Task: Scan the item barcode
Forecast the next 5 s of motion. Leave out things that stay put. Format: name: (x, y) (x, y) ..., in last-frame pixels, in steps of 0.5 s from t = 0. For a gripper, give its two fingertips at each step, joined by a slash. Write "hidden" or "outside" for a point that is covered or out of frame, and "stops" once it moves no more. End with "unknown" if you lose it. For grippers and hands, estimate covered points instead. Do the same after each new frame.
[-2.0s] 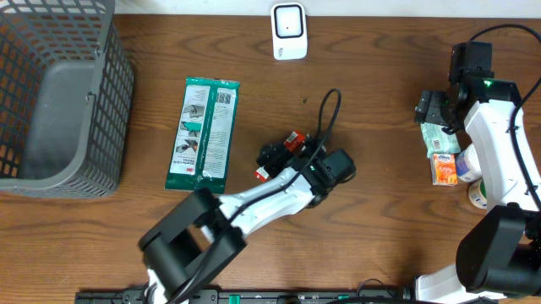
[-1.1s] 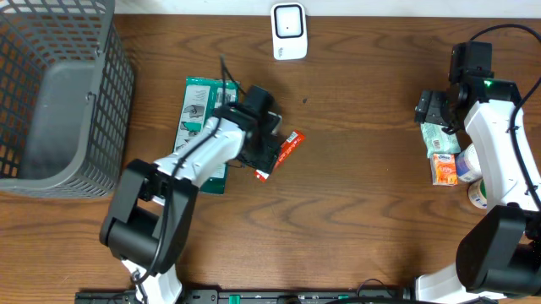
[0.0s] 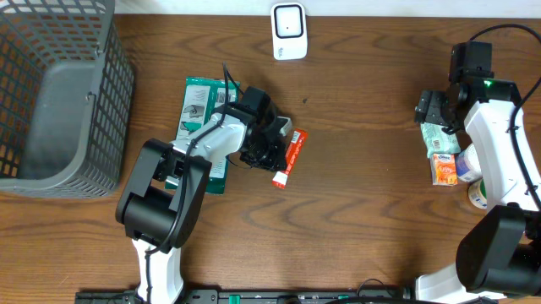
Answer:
red stick sachet: (290, 158) (291, 157) (280, 155) (280, 155) (280, 155) (281, 152) (281, 152) (281, 152) (287, 150) (287, 150) (274, 155)
robot's left gripper: (280, 167)/(285, 168) (281, 166)/(282, 166) (261, 145)/(262, 146) (253, 154)/(254, 154) (261, 160)/(262, 161) (263, 169)/(272, 169) (267, 173)/(282, 173) (275, 171)/(289, 171) (284, 174)/(291, 174) (286, 175)/(287, 175) (269, 180)/(270, 180)
robot's right gripper: (427, 113)/(472, 123) (427, 112)/(472, 122) (374, 105)/(403, 116) (290, 133)/(299, 134) (280, 146)/(280, 146) (281, 143)/(281, 143) (281, 143)/(281, 143) (281, 143)/(281, 143) (280, 142)/(280, 142) (280, 143)/(280, 143) (288, 141)/(289, 141)

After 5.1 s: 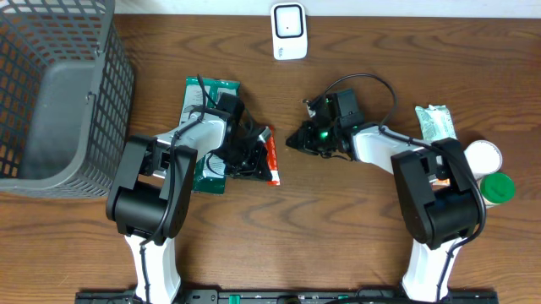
red stick sachet: (271, 156) (270, 160) (270, 160) (270, 160) (271, 160) (273, 160) (277, 160) (278, 160) (267, 157) (248, 141) (243, 119)
robot's left gripper: (268, 180)/(269, 180) (266, 184)/(267, 184) (266, 185)/(267, 185) (266, 185)/(267, 185) (266, 179)/(274, 179) (269, 173)/(284, 172) (279, 181)/(290, 179) (279, 180)/(288, 176) (278, 178)/(279, 177) (246, 157)/(247, 157) (237, 147)/(239, 148)
robot's right gripper: (286, 143)/(286, 143) (272, 143)/(272, 143) (268, 146)/(268, 146) (264, 146)/(264, 146) (272, 149)/(272, 149) (272, 151)/(272, 151) (272, 152)/(272, 152) (272, 152)/(272, 152) (276, 142)/(280, 144) (329, 114)/(337, 115) (375, 97)/(381, 98)

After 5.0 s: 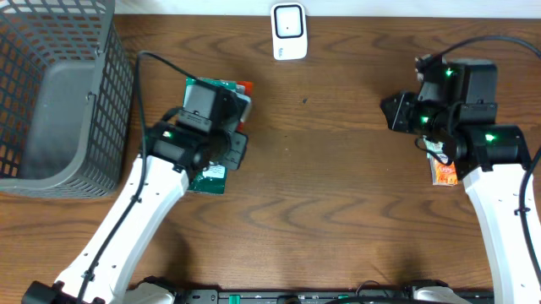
red stick sachet: (239, 117) (278, 142) (279, 148) (253, 187) (253, 187) (253, 187) (253, 188) (255, 188) (260, 167) (270, 80) hidden
robot's left gripper: (235, 145)/(236, 145) (262, 162)/(264, 163) (259, 159)/(260, 160) (260, 152)/(261, 153) (257, 156)/(258, 157) (229, 178)/(241, 183) (239, 189)/(261, 202) (242, 196)/(251, 203) (250, 182)/(251, 183) (257, 82)/(258, 83) (256, 54)/(257, 55)
robot's right gripper: (379, 100)/(384, 101) (304, 104)/(309, 103) (280, 119)/(283, 118) (289, 116)/(293, 115) (314, 120)/(320, 120) (290, 153)/(301, 153) (327, 136)/(341, 140) (342, 129)/(356, 133) (387, 109)/(397, 113) (439, 90)/(480, 111) (440, 95)/(481, 116)

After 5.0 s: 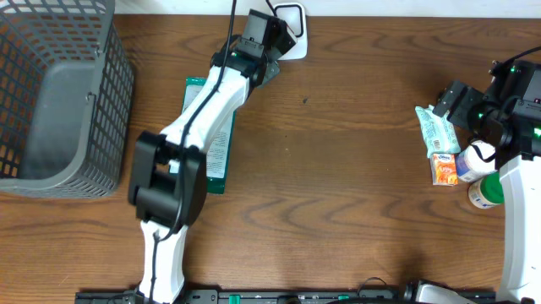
red stick sachet: hidden (275, 51) (275, 84) (275, 89) (274, 88) (273, 87) (270, 85) (250, 74) (260, 75) (280, 80) (321, 104)
robot's left gripper: (256, 54)/(257, 55) (262, 31)/(265, 34) (267, 37)/(270, 40) (245, 57)/(263, 63) (261, 67)/(278, 63) (263, 82)/(279, 76) (260, 86)/(261, 85) (237, 51)/(238, 50) (237, 68)/(238, 68) (250, 69)/(251, 69) (356, 105)/(358, 105)

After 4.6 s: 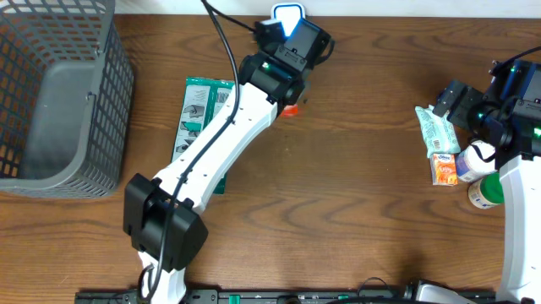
red stick sachet: (286, 81) (334, 112) (382, 144) (401, 156) stops
green and white flat packet: (203, 135) (203, 135) (203, 135) (203, 135) (203, 135) (207, 135) (218, 134) (230, 132) (233, 130) stops
robot's left gripper: (281, 72)/(283, 72) (377, 122)/(379, 122) (394, 141)/(422, 146) (321, 111)/(353, 120) (173, 104)/(210, 101) (160, 135)/(192, 127) (190, 144)/(221, 137) (203, 144)/(233, 139) (207, 140)/(228, 133) (209, 142)/(235, 134) (205, 138)/(231, 131)
robot's right gripper: (440, 95)/(481, 116) (440, 95)/(481, 116) (440, 95)/(481, 116) (440, 95)/(481, 116) (440, 95)/(481, 116) (440, 95)/(481, 116) (440, 95)/(481, 116) (446, 78)/(487, 99) (343, 96)/(379, 98) (266, 131)/(288, 124) (254, 139)/(259, 137)

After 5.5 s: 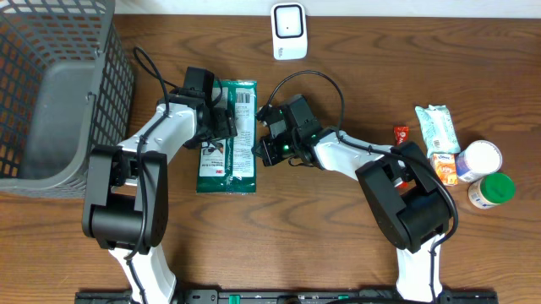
green and white flat packet: (228, 136) (227, 136) (236, 140) (235, 144) (222, 105) (211, 54) (195, 23) (198, 19) (231, 21) (247, 26) (249, 25)
robot's left gripper: (202, 139)/(230, 131) (203, 140)/(234, 132) (225, 140)/(246, 134) (234, 146)/(236, 146) (212, 142)/(214, 141) (176, 84)/(178, 84) (190, 26)/(192, 28) outside (233, 7)/(235, 8) (248, 16)/(249, 17) (250, 17)/(251, 18)
robot's right gripper: (253, 151)/(253, 151) (251, 150)/(251, 150) (251, 150)/(251, 150) (249, 152)/(251, 151) (283, 130)/(312, 123) (392, 89)/(434, 93) (454, 93)/(496, 110) stops

